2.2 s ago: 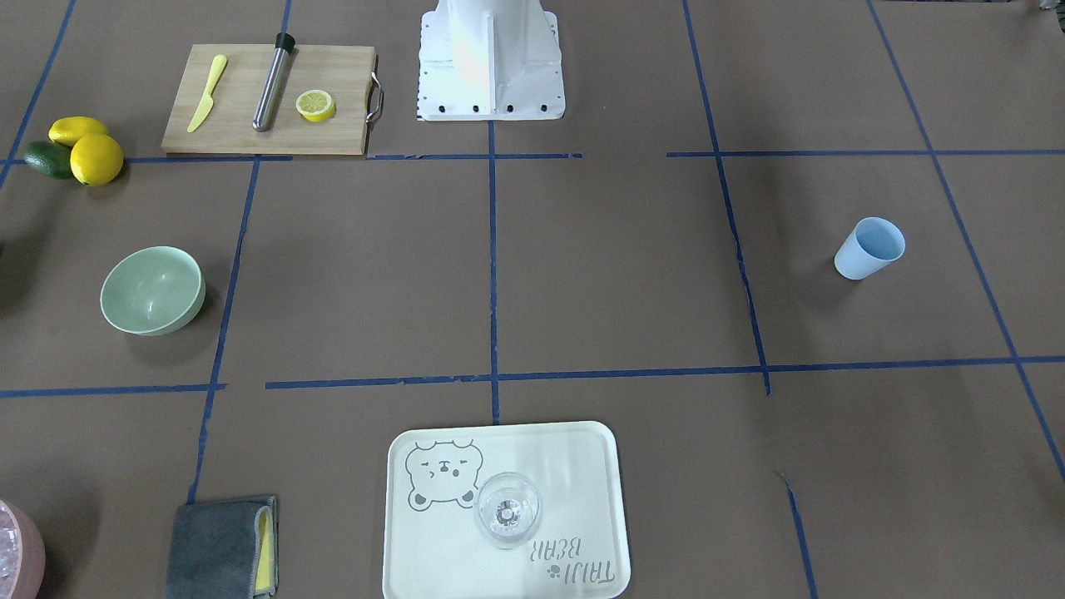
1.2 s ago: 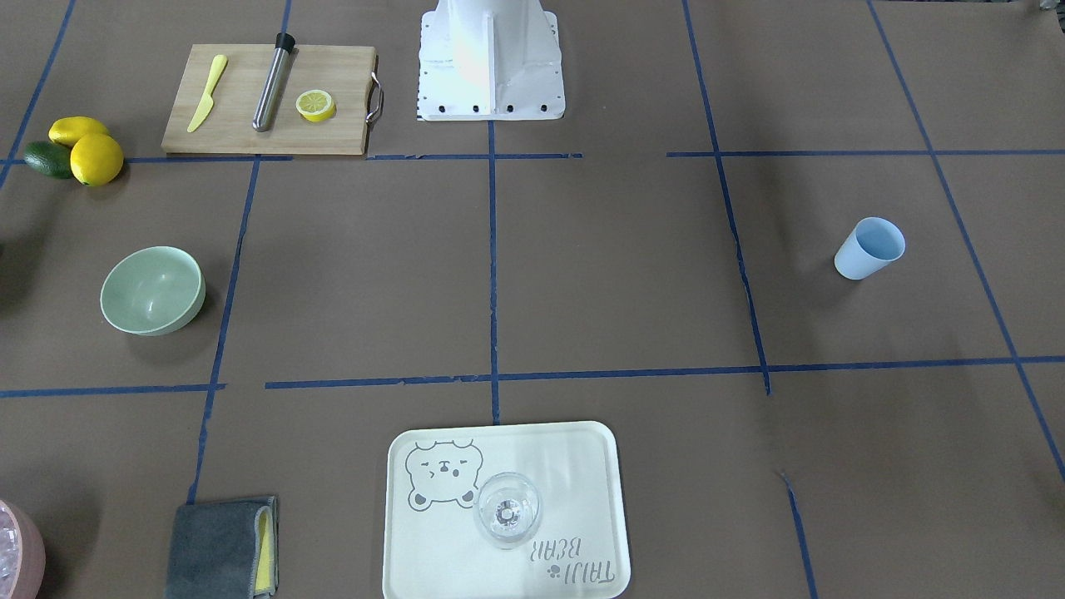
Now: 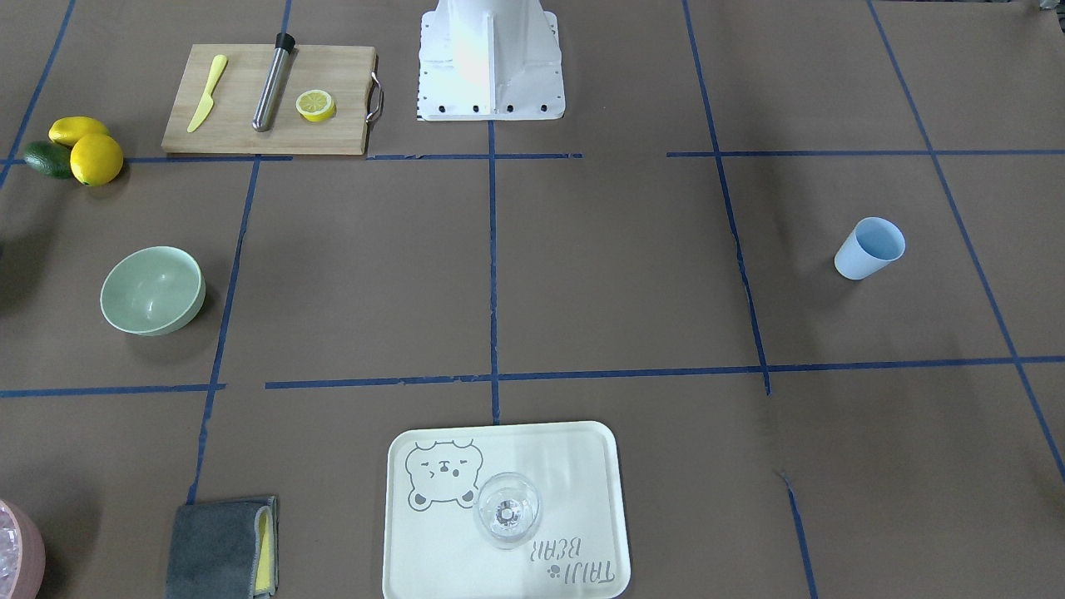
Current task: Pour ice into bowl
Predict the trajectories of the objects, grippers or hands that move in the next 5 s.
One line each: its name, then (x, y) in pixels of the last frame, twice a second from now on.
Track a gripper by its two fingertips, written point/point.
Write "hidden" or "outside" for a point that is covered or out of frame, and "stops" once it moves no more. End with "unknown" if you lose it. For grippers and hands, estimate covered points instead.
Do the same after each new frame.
green bowl: (153, 291) (153, 291) (153, 291) (153, 291) (155, 291) (166, 289) (177, 288) (281, 267) (392, 245) (517, 251) (538, 254)
robot's right gripper: outside outside (55, 248)/outside (129, 260)/(63, 272) (140, 275)/(82, 285) (144, 290)/(94, 299) (133, 297)/(130, 298) (196, 281)/(192, 282) (347, 253)/(345, 254) (472, 248)/(469, 248) (506, 261)/(503, 261)

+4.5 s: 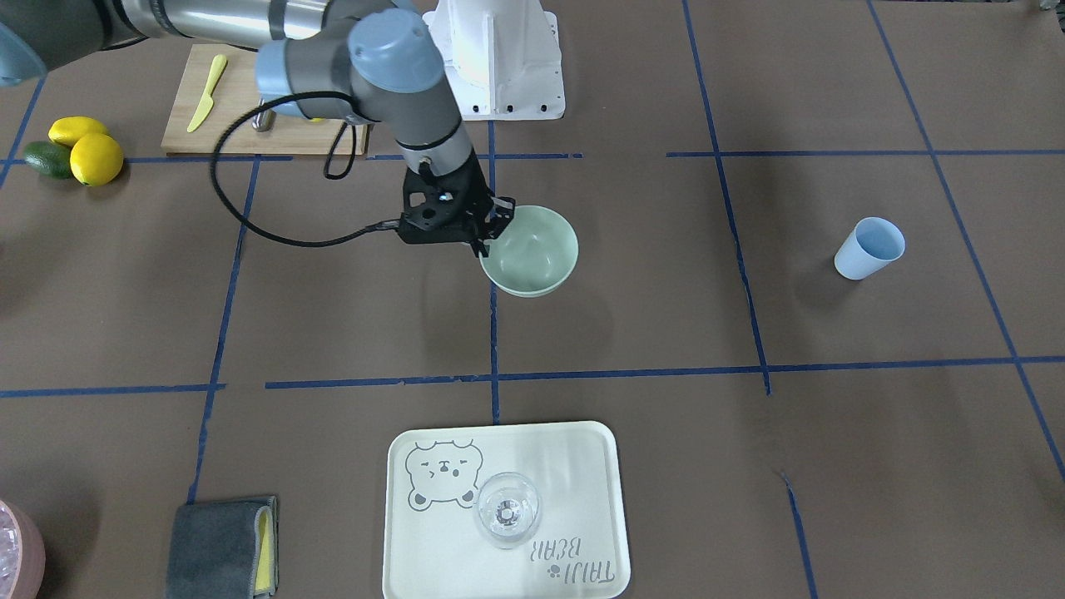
green bowl: (529, 251) (539, 255) (549, 258) stops
robot's left gripper: outside outside outside outside outside outside outside outside/(1034, 210) (1019, 239)/(953, 222) (960, 232)/(900, 223) (940, 228)/(882, 223)
robot's right gripper: (480, 251)/(477, 252) (507, 260)/(504, 260) (512, 260)/(498, 260) (480, 285)/(420, 288) (244, 338)/(168, 354) outside outside outside outside stops

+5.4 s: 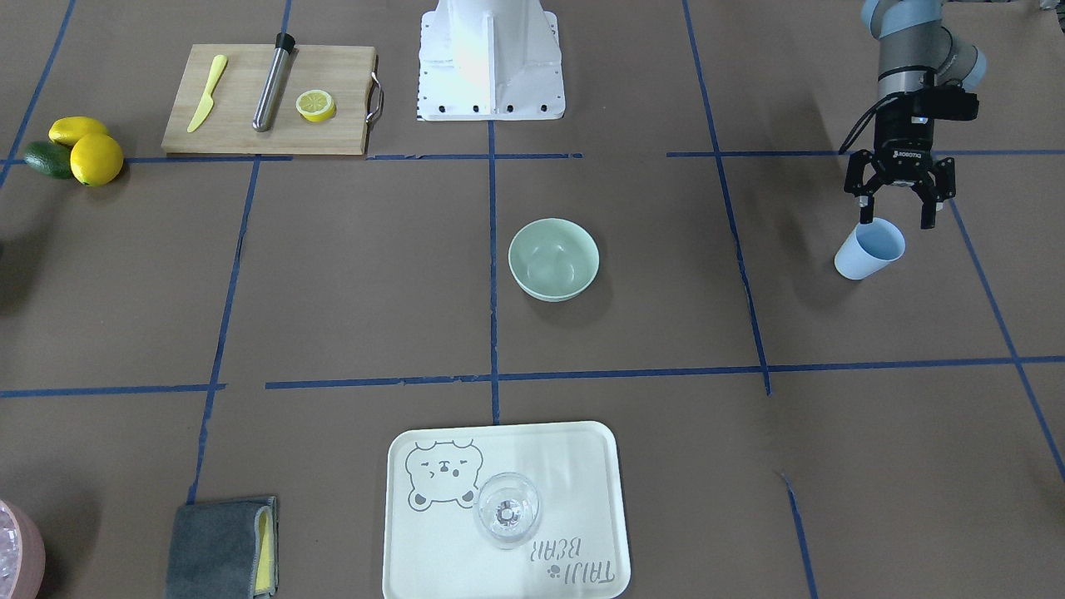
light blue cup: (869, 248) (869, 248) (869, 248) (869, 248) (869, 248) (867, 247) (861, 245) (817, 253) (754, 266) (691, 280) (653, 273)
robot's left gripper: (926, 228)/(868, 224) (903, 242)/(847, 238) (891, 253)/(836, 251) (890, 259)/(835, 258) (891, 261)/(836, 260) (878, 266)/(835, 265) (874, 265)/(834, 263) (862, 268)/(816, 263) (788, 285)/(743, 279) (711, 309)/(673, 304) (664, 303)/(635, 299)

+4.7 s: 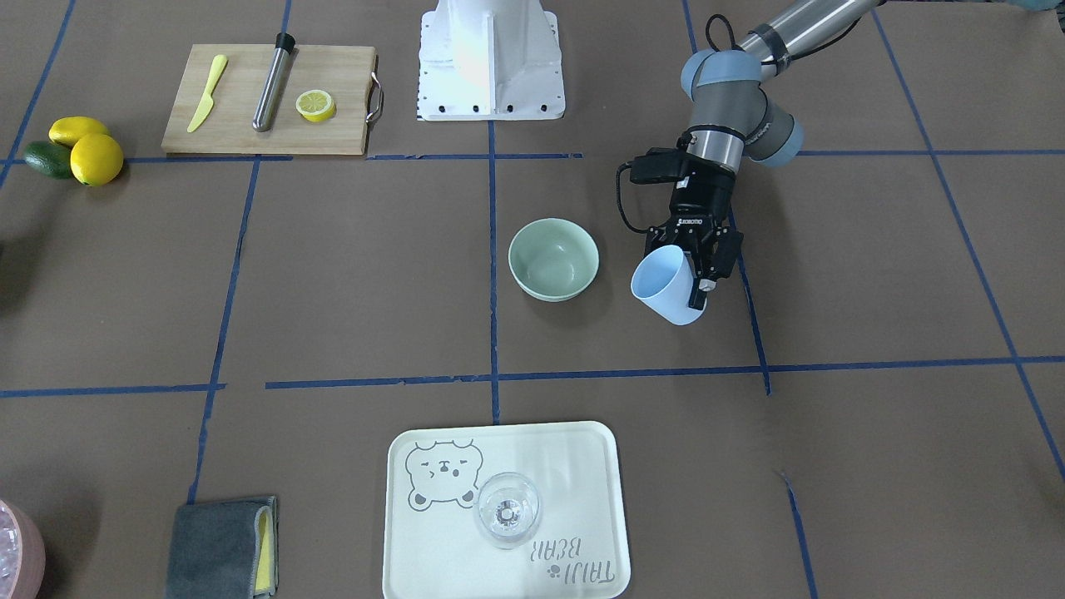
light blue cup: (667, 285) (644, 266) (620, 247) (605, 235) (613, 244) (603, 249) (599, 248) (603, 242) (619, 243) (645, 248) (670, 253)
robot's left gripper: (693, 309)/(658, 305) (652, 295)/(627, 294) (625, 261)/(616, 270) (611, 245)/(614, 258) (625, 259)/(630, 272) (610, 265)/(625, 277) (596, 260)/(621, 274) (597, 255)/(623, 271) (620, 248)/(622, 269) (648, 289)/(622, 291) (708, 284)/(665, 271)

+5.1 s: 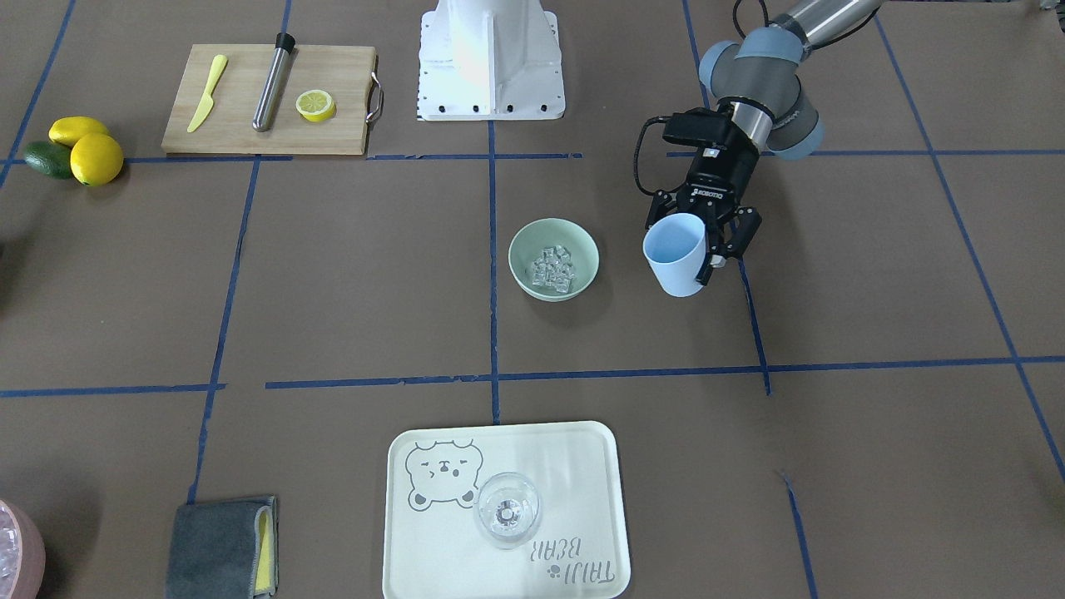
light blue cup: (676, 255) (751, 261) (826, 267) (860, 269) (866, 262) (877, 251) (868, 248) stops
robot's left gripper: (722, 284)/(678, 271) (806, 285)/(759, 276) (880, 289)/(835, 287) (867, 290)/(825, 288) (881, 280)/(840, 278) (885, 269)/(845, 267) (872, 266)/(833, 263) (888, 261)/(834, 258) (917, 249)/(860, 247) (905, 244)/(846, 236) (961, 273)/(890, 261)

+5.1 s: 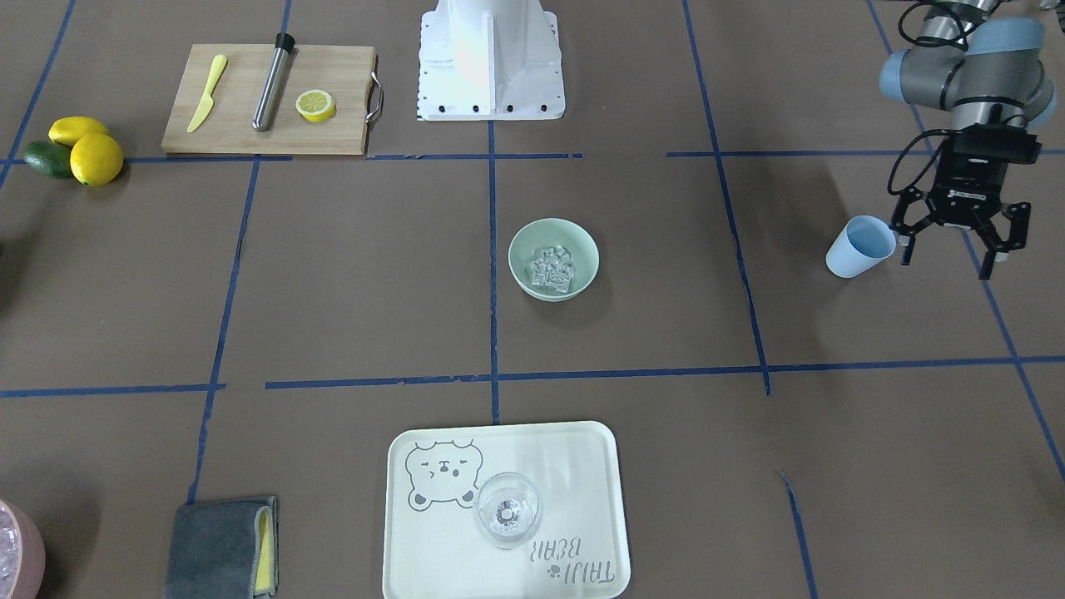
green bowl: (554, 260) (554, 260) (554, 260) (554, 260) (554, 260) (554, 260) (554, 260) (554, 260) (541, 257) (519, 251) (498, 246)
ice cubes: (551, 270) (551, 270) (551, 270) (551, 270) (551, 270) (551, 270) (551, 270) (551, 270) (539, 267) (518, 261) (499, 256)
robot's left gripper: (983, 278)/(909, 266) outside/(1023, 274) outside outside outside stops
robot's right gripper: outside outside outside (122, 242)/(49, 267) (314, 213)/(248, 231) (470, 215)/(410, 226) (543, 255)/(485, 258) (537, 265)/(486, 267) (520, 267)/(491, 268) (492, 258)/(489, 259) (440, 250)/(437, 250)

